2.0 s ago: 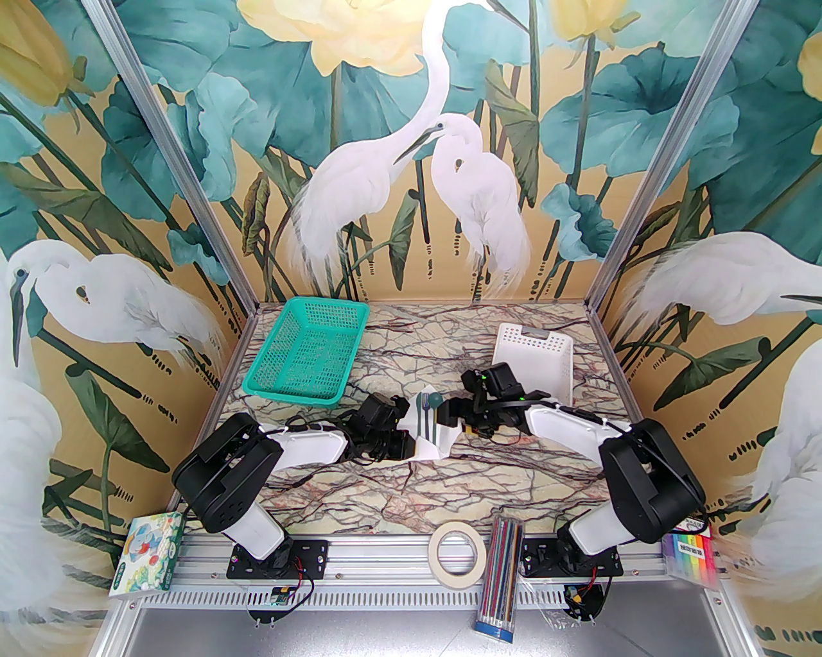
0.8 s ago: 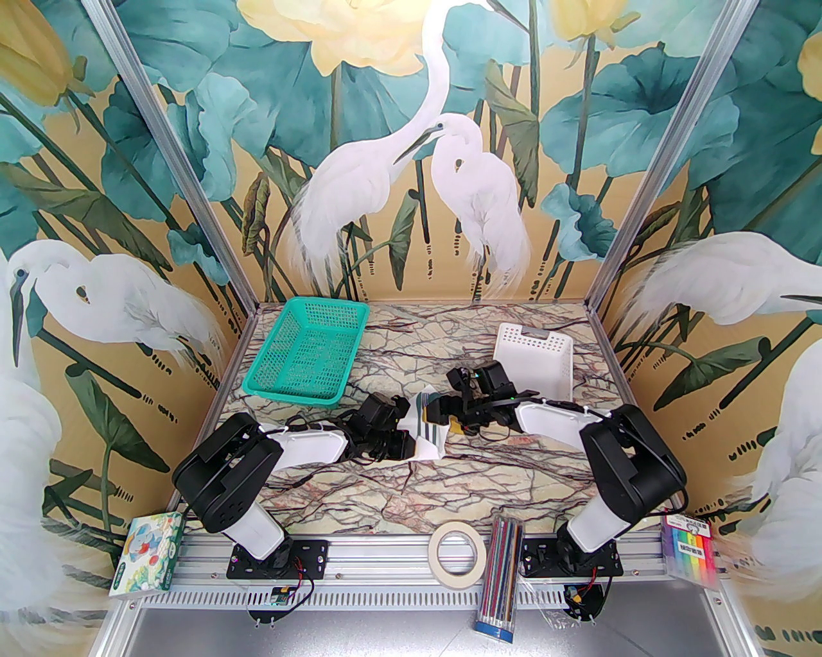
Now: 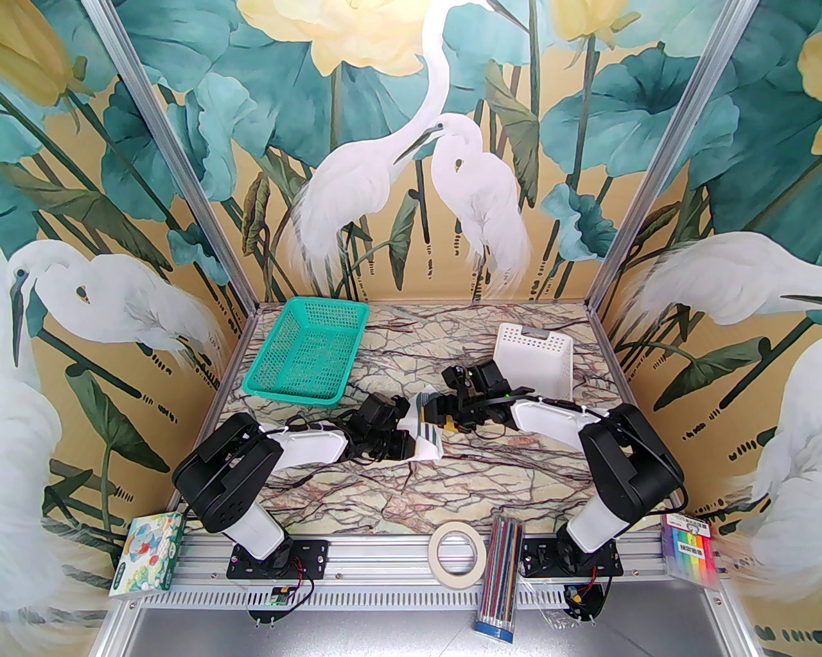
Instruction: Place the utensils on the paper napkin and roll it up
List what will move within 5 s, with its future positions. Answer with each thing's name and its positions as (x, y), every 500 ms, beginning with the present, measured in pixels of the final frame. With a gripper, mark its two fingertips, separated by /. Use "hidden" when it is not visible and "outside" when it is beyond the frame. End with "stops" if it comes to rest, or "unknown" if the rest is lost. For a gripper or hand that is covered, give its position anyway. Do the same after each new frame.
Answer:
left gripper: (415, 444)/(414, 452) (415, 444)/(414, 452) (415, 444)/(414, 452) (415, 444)/(414, 452) (415, 444)/(414, 452) (415, 444)/(414, 452) (415, 444)/(414, 452) (407, 438)/(406, 446) (388, 425)/(389, 433) (393, 422)/(394, 429) (398, 422)/(399, 429)
right gripper: (423, 416)/(444, 431) (438, 422)/(448, 430) (446, 424)/(451, 429) (444, 423)/(448, 427) (430, 425)/(434, 428) (417, 428)/(421, 431) (411, 429)/(415, 432) stops

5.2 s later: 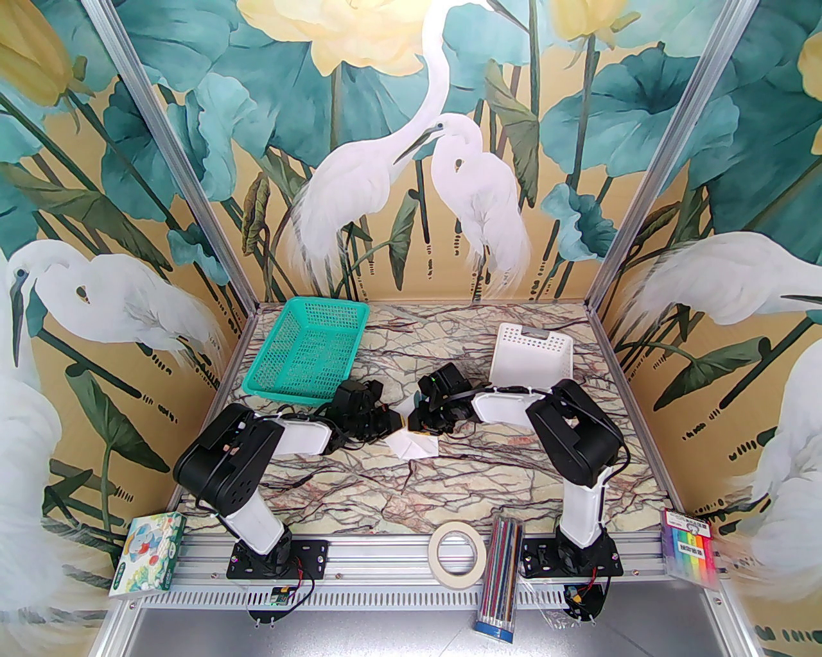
right gripper: (410, 429)/(415, 432) (422, 424)/(429, 430) (434, 420)/(444, 427) (452, 414)/(469, 426) (474, 408)/(501, 427) (475, 408)/(502, 428) (454, 421)/(475, 438) (430, 438)/(442, 449) (424, 444)/(431, 453) (425, 447)/(432, 455) (431, 446)/(437, 454)

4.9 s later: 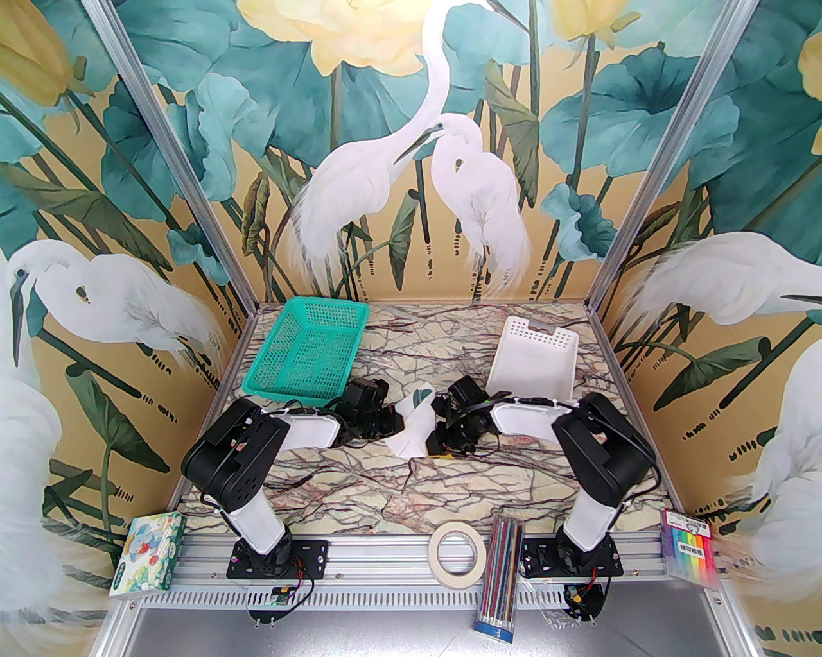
right gripper: (426, 449)/(433, 457) (446, 430)/(454, 438) (456, 402)/(474, 415) (447, 399)/(460, 409) (437, 398)/(443, 405) (434, 402)/(439, 407) (431, 405)/(435, 410) (431, 408)/(434, 413) (431, 414)/(435, 419) (430, 420)/(434, 425) (432, 424)/(436, 429)

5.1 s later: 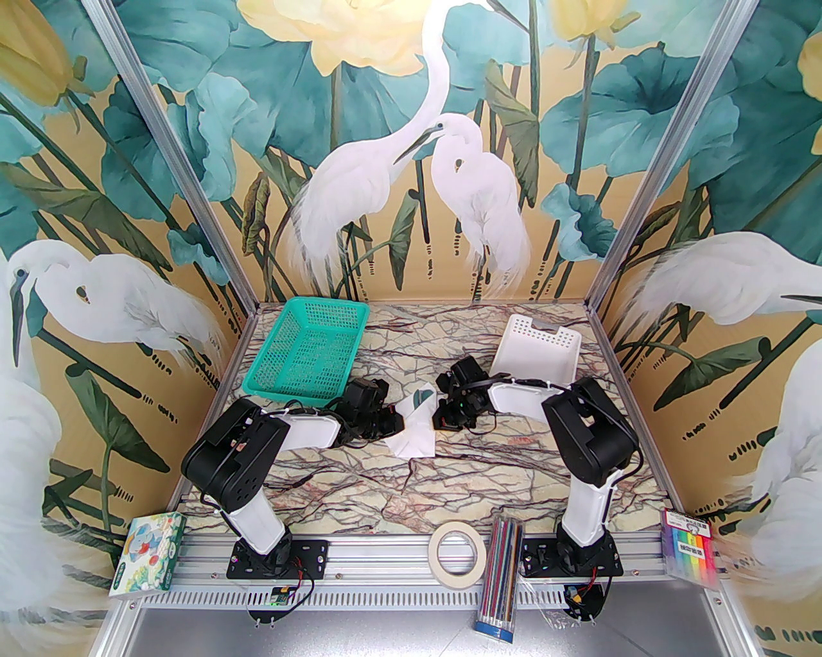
left gripper: (402, 422)/(403, 429) (402, 422)/(403, 429) (402, 422)/(403, 429) (402, 422)/(403, 429) (402, 422)/(403, 429) (402, 422)/(403, 429) (402, 422)/(403, 429) (402, 422)/(403, 429) (395, 421)/(394, 429) (385, 421)/(384, 429) (386, 419)/(385, 427)
right gripper: (433, 425)/(437, 430) (433, 431)/(437, 437) (432, 438)/(435, 444) (430, 441)/(434, 446) (427, 445)/(431, 452) (433, 429)/(437, 435) (427, 426)/(431, 431) (418, 424)/(422, 430) stops

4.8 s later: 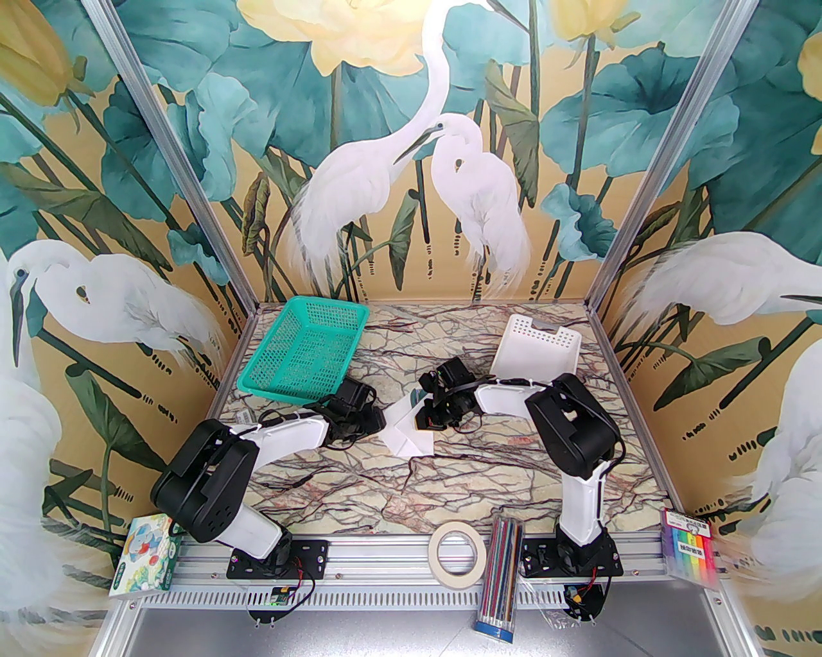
left gripper: (384, 421)/(383, 429) (390, 416)/(389, 424) (392, 416)/(392, 423) (392, 419)/(392, 426) (390, 421)/(390, 427) (397, 421)/(397, 427) (403, 421)/(403, 428) stops
right gripper: (416, 425)/(420, 430) (416, 425)/(420, 430) (416, 425)/(420, 430) (416, 425)/(420, 430) (416, 425)/(420, 430) (416, 425)/(420, 430) (417, 424)/(421, 429) (424, 425)/(428, 430) (429, 442)/(433, 448) stops

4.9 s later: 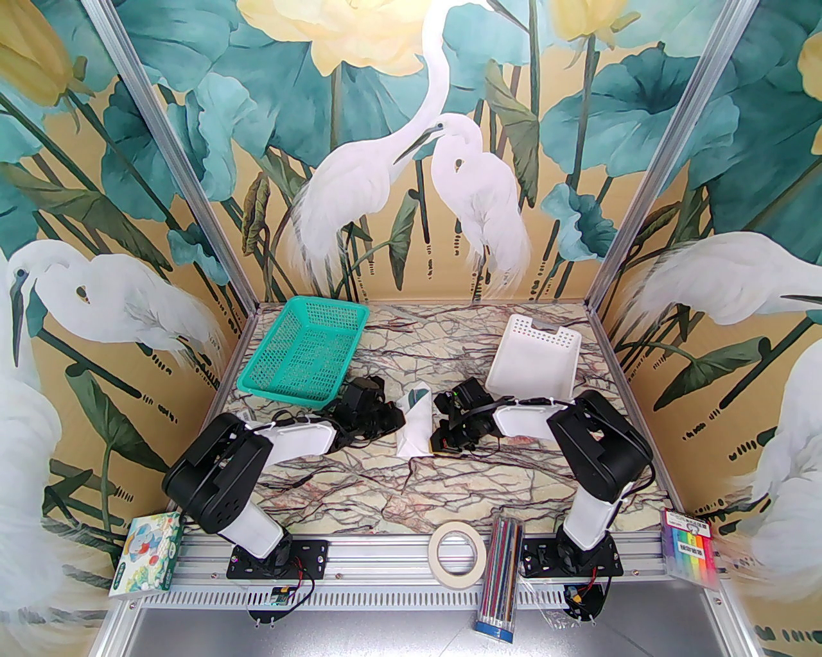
right gripper: (430, 447)/(434, 453) (430, 447)/(434, 453) (429, 447)/(433, 453) (428, 440)/(432, 446) (427, 425)/(430, 430) (425, 413)/(429, 418) (424, 416)/(428, 421) (422, 418)/(426, 423) (421, 418)/(425, 423) (427, 413)/(431, 418) (427, 423)/(431, 428)

